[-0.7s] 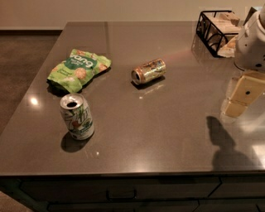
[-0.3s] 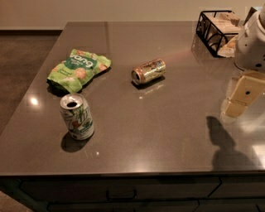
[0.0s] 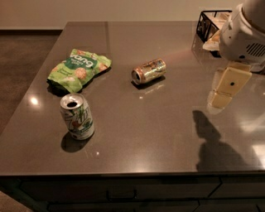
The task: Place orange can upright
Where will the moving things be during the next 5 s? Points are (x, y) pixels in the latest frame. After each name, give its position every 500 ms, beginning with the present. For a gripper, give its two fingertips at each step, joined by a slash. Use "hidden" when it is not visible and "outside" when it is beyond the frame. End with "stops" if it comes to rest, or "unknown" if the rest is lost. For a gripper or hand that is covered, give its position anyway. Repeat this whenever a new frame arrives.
orange can: (149, 72) (149, 72) (149, 72) (149, 72) (149, 72) (149, 72) (149, 72) (148, 73) (146, 73) (141, 71) (134, 68)
robot gripper: (214, 111)/(205, 47) (188, 97)/(175, 41) (171, 89)/(154, 39) (162, 85)/(141, 42) (158, 88)/(135, 49) (156, 89)/(131, 53) (152, 85)/(137, 61) (149, 83)/(139, 64) (145, 81)/(138, 64) (139, 78)/(134, 61) (132, 73)/(129, 59)

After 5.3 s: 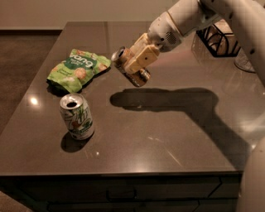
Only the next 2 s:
orange can: (131, 67) (130, 70) (130, 73) (130, 75) (131, 76)
robot gripper: (128, 71)/(126, 57) (126, 72)/(126, 59) (125, 75)/(127, 62) (126, 77)/(128, 64) (127, 79)/(130, 66)

